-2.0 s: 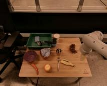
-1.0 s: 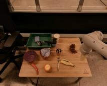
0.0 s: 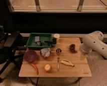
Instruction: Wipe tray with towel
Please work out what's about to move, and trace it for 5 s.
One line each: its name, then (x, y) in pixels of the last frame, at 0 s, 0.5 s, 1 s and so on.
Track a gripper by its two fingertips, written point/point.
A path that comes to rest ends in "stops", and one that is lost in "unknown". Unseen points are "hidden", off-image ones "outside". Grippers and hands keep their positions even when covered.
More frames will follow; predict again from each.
robot's right gripper: (82, 60)/(79, 50) (73, 54)/(71, 45) (68, 51)/(66, 42) (65, 49)/(62, 41) (54, 49)/(51, 41) (52, 50)/(47, 42) (48, 51)/(44, 43) (47, 53)/(42, 46) (48, 54)/(43, 48) (49, 56)/(44, 49) (49, 56)/(44, 50)

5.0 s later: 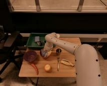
light blue-grey towel: (45, 53) (45, 53) (46, 53) (46, 50) (47, 44) (47, 43) (45, 40) (43, 39) (41, 39) (37, 38) (35, 39)
robot's right gripper: (49, 56)/(44, 50) (47, 56)/(44, 52) (45, 53)/(45, 53) (46, 48)/(46, 48) (46, 43)/(45, 42) (45, 43)/(45, 42) (43, 38)/(43, 37) (42, 36)/(41, 36) (41, 36)/(41, 35) (33, 36)/(33, 35) (32, 36)/(32, 36)

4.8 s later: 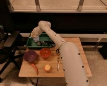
light blue-grey towel: (35, 38) (34, 39) (33, 41) (33, 41) (34, 41) (34, 41) (35, 43) (37, 44) (36, 43) (33, 43) (32, 44)
robot's right gripper: (32, 36)/(32, 36) (32, 37)/(31, 36) (29, 39)/(29, 38) (34, 39)/(34, 39) (34, 37)/(34, 37) (30, 39)/(30, 39) (31, 44)/(30, 43) (37, 42)/(37, 41) (35, 41)/(35, 40) (29, 41)/(29, 40) (30, 44)/(30, 43)

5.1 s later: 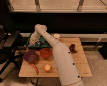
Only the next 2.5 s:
light blue-grey towel: (33, 44) (37, 43) (35, 43) (33, 44) (34, 44) (36, 43)
robot's right gripper: (31, 44)/(31, 43) (36, 41)/(36, 41) (34, 40)/(33, 40) (30, 43)/(30, 43) (35, 43)/(34, 43) (35, 41)/(35, 40)

